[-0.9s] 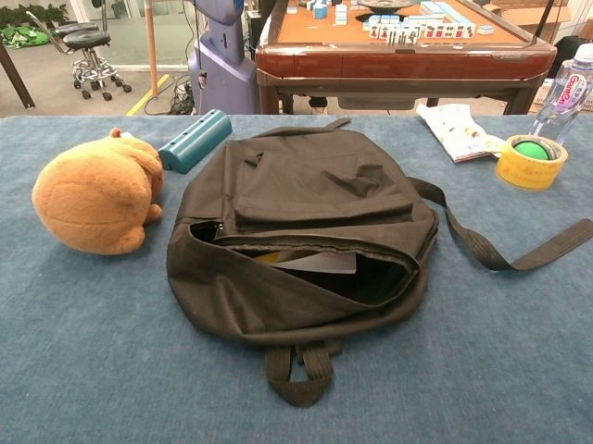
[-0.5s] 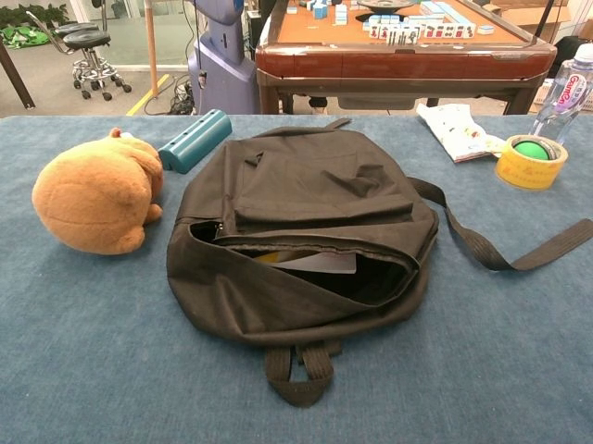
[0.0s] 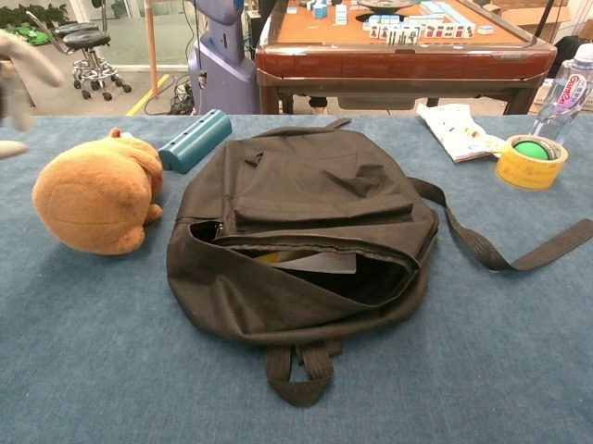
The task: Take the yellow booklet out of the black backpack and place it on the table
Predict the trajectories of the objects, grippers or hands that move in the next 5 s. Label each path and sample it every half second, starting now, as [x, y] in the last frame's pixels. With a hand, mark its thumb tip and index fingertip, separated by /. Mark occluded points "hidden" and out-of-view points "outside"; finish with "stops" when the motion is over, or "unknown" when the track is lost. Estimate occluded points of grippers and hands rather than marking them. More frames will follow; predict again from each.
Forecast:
black backpack: [301, 239] [301, 239] [301, 239] [301, 238] [302, 224] [303, 213] [302, 207] [302, 207] [298, 209] [291, 208] [286, 206]
yellow and white booklet: [304, 218] [304, 218] [304, 218] [304, 218] [304, 218] [304, 218] [304, 218] [304, 218] [304, 218] [300, 212] [299, 202]
left robot hand: [26, 148]/[61, 81] [189, 231]/[250, 146] [248, 247]/[302, 176] [289, 220]/[320, 179] [299, 139]/[311, 117] [296, 102]/[306, 82] [288, 91]/[298, 73] [276, 95]/[286, 77] [261, 100]/[271, 81] [242, 101]/[253, 83] [228, 99]/[240, 81]
right robot hand: outside outside outside outside [591, 209]/[576, 196] [463, 227]/[448, 217] [348, 257]/[334, 239] [333, 281]/[316, 246] [331, 283]/[309, 240] [314, 263]/[299, 237] [305, 233]/[297, 220]

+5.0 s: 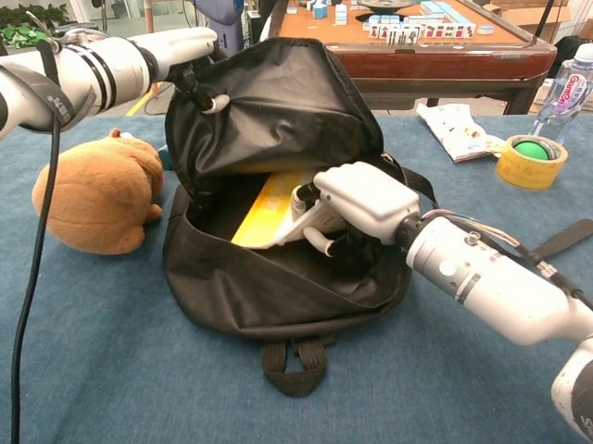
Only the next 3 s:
black backpack: [286, 206] [287, 206] [290, 210] [293, 229] stops
yellow and white booklet: [299, 202] [302, 181] [368, 92] [498, 32] [493, 75] [446, 168] [440, 239]
left robot hand: [228, 99]/[239, 80] [231, 99]/[242, 80] [238, 124]/[252, 101] [230, 173]/[264, 122] [236, 119]/[249, 86] [212, 74]/[215, 68] [164, 86]/[165, 80]
right robot hand: [305, 231]/[297, 218] [308, 193]/[298, 180] [395, 27]/[381, 22] outside [493, 22]/[480, 13] [466, 152]/[431, 78] [537, 114]/[591, 61]

